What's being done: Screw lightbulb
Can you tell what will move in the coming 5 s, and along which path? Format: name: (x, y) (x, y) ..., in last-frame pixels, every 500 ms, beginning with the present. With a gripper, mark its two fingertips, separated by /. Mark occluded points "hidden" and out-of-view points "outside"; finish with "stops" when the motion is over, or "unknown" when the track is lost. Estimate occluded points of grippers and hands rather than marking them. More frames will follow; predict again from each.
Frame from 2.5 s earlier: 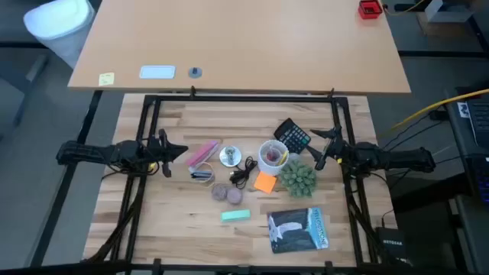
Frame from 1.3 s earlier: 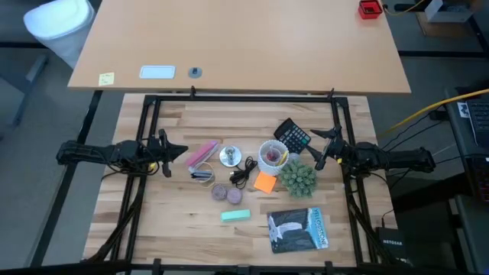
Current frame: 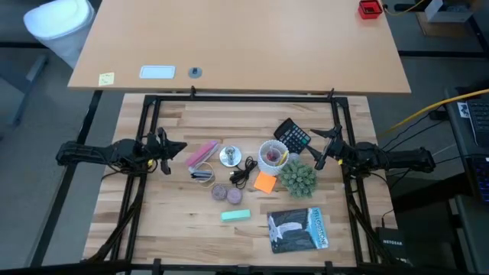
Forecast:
white textured pen cup: (273, 157) (273, 157) (273, 157) (273, 157) (273, 157) (273, 157) (273, 157) (274, 156) (273, 152) (266, 136) (255, 117)
robot's left gripper: (186, 144)/(186, 144) (186, 140)/(186, 140) (220, 146)/(220, 146) (233, 145)/(233, 145) (254, 156)/(254, 156) (261, 155)/(261, 157) (264, 153)/(262, 163) (266, 159)/(263, 165) (265, 152)/(263, 156) (262, 146)/(262, 146) (257, 122)/(257, 122)
robot's right gripper: (304, 144)/(311, 131) (304, 145)/(310, 131) (304, 147)/(309, 133) (303, 153)/(307, 138) (303, 157)/(306, 141) stops

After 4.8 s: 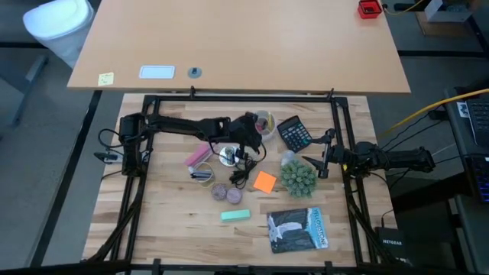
white textured pen cup: (262, 126) (242, 105) (234, 108) stops
green succulent plant: (298, 179) (298, 179) (298, 179) (298, 179) (298, 179) (298, 179) (298, 179) (298, 179) (300, 174) (305, 163) (311, 151)
robot's left gripper: (260, 134)/(260, 135) (245, 111)/(245, 111) (236, 116)/(236, 117) (235, 111)/(235, 116) (236, 104)/(237, 110) (230, 117)/(232, 125) (221, 140)/(222, 147) (215, 148)/(217, 154) stops
robot's right gripper: (303, 157)/(306, 142) (302, 158)/(305, 142) (302, 158)/(305, 143) (302, 158)/(305, 143) (311, 152)/(313, 136) (317, 157)/(313, 143) (310, 167)/(304, 153) (299, 172)/(298, 158) (298, 182)/(299, 169) (302, 177)/(302, 176) (317, 155)/(317, 154)

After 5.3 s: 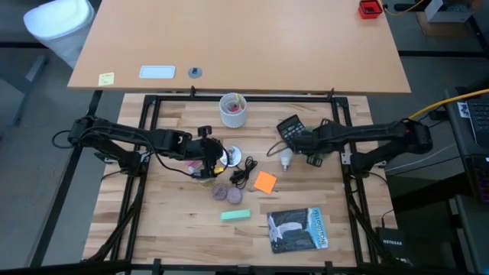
green succulent plant: (314, 144) (319, 126) (318, 114) (314, 112) stops
robot's left gripper: (221, 148)/(222, 155) (222, 148)/(222, 155) (222, 148)/(222, 155) (222, 148)/(222, 155) (222, 148)/(222, 155) (227, 147)/(228, 153) (252, 152)/(254, 158) (270, 162)/(272, 167) (273, 151)/(276, 155) (243, 142)/(245, 148) (218, 145)/(217, 151)
robot's right gripper: (318, 142)/(319, 140) (320, 124)/(321, 123) (319, 113)/(320, 112) (315, 113)/(318, 109) (313, 114)/(320, 107) (312, 102)/(320, 94) (306, 103)/(313, 97) (309, 125)/(316, 120) (312, 142)/(319, 138) (300, 156)/(309, 151) (285, 162)/(295, 161)

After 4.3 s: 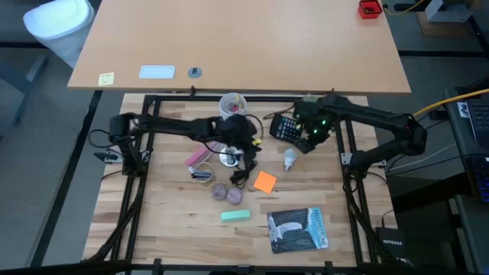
white light bulb: (290, 159) (288, 158) (287, 158) (288, 159) (289, 159) (289, 159) (289, 158) (286, 153) (280, 144) (274, 134) (283, 121)
robot's left gripper: (260, 145)/(262, 149) (222, 144)/(223, 150) (218, 145)/(217, 150) (225, 142)/(224, 148) (226, 141)/(225, 147) (226, 141)/(225, 147) (226, 141)/(225, 147) (223, 131)/(223, 137) (214, 123)/(214, 129) (201, 111)/(203, 117) (186, 109)/(190, 114)
robot's right gripper: (306, 152)/(314, 146) (290, 158)/(300, 155) (282, 166)/(292, 166) (282, 165)/(292, 167) (283, 161)/(293, 164) (285, 158)/(294, 161) (285, 159)/(293, 160) (284, 157)/(291, 158) (273, 150)/(281, 149) (266, 141)/(274, 136) (285, 118)/(293, 112)

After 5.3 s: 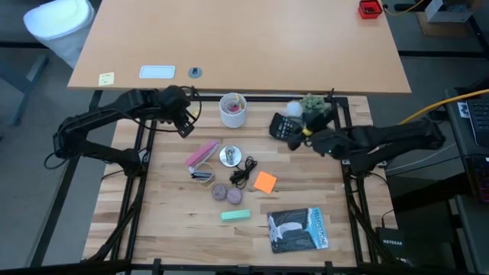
white light bulb: (294, 112) (269, 129) (247, 138) (233, 144) stops
robot's left gripper: (184, 113)/(188, 118) (191, 120)/(195, 125) (215, 139)/(218, 143) (219, 144)/(222, 148) (220, 140)/(223, 144) (220, 141)/(223, 145) (219, 141)/(222, 146) (222, 138)/(225, 143) (222, 138)/(225, 143) (222, 138)/(225, 143) (229, 140)/(232, 144)
robot's right gripper: (290, 119)/(297, 113) (262, 136)/(264, 130) (234, 150)/(234, 142) (229, 152)/(230, 144) stops

